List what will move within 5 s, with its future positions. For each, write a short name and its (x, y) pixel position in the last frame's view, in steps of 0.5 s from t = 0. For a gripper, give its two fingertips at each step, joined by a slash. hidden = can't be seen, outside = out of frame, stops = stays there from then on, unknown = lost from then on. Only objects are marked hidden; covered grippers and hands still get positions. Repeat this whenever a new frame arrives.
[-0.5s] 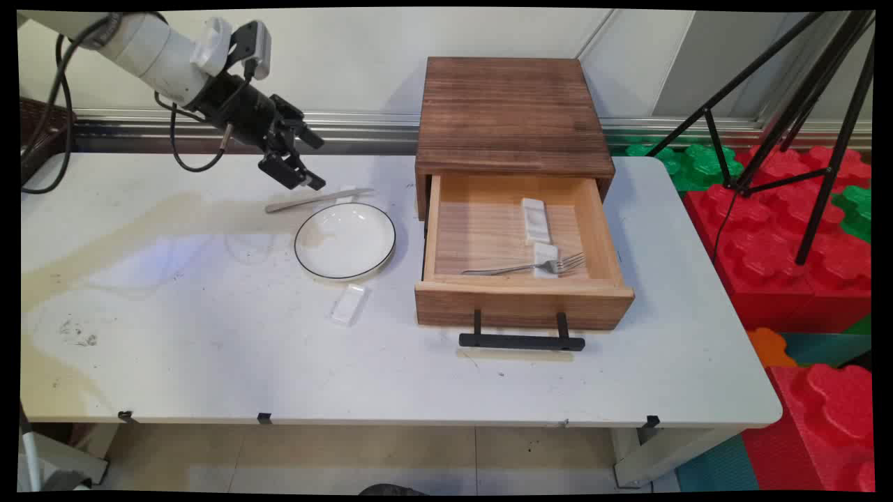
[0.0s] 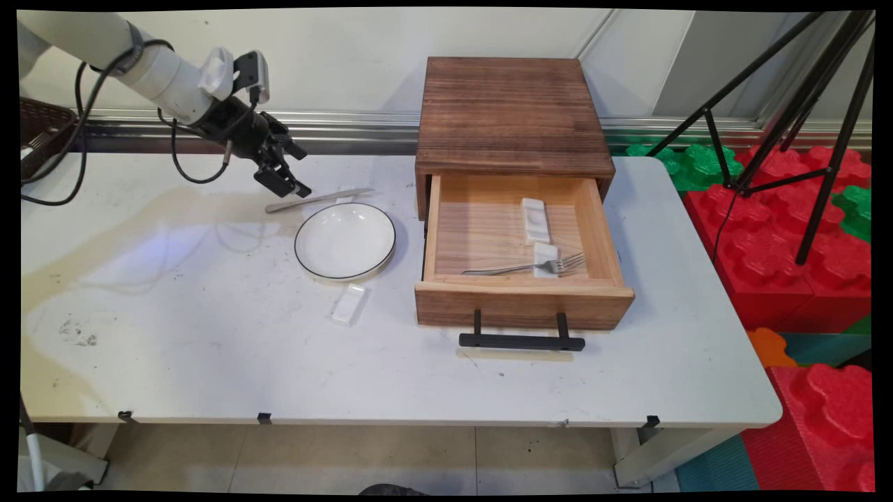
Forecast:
silver table knife: (320, 199) (320, 199) (320, 199) (320, 199) (320, 199) (319, 197) (317, 197) (308, 186) (323, 167) (348, 148) (398, 137)
black robot gripper: (307, 192)/(304, 155) (304, 200)/(301, 164) (302, 207)/(298, 173) (304, 210)/(300, 177) (308, 211)/(307, 187) (312, 202)/(312, 195) (310, 202)/(310, 195) (301, 193)/(302, 185) (314, 175)/(316, 166) (336, 158)/(339, 148) (384, 148)/(388, 138)

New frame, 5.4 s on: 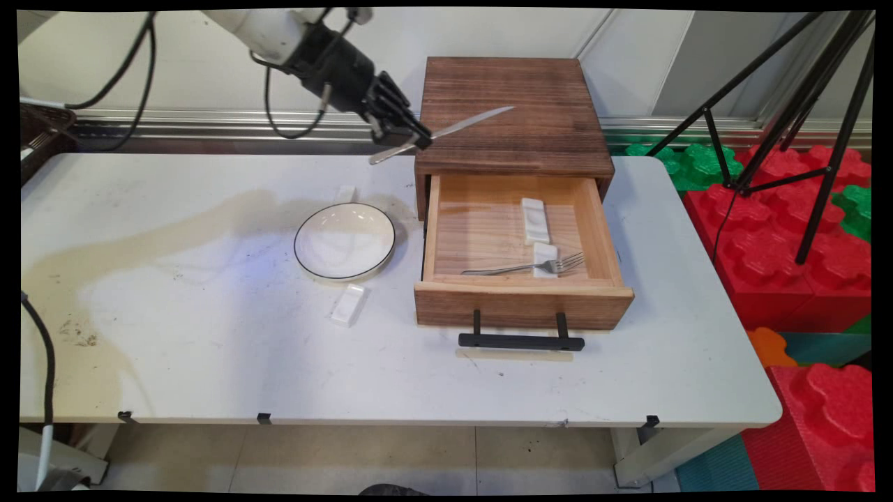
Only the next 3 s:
silver table knife: (440, 132) (467, 153) (494, 173) (519, 193) (515, 206) (511, 219) (508, 229)
black robot gripper: (426, 145)/(430, 135) (453, 165)/(456, 155) (480, 184)/(483, 175) (505, 203)/(508, 195) (503, 214)/(506, 207) (501, 226)/(504, 219) (500, 234)/(502, 227)

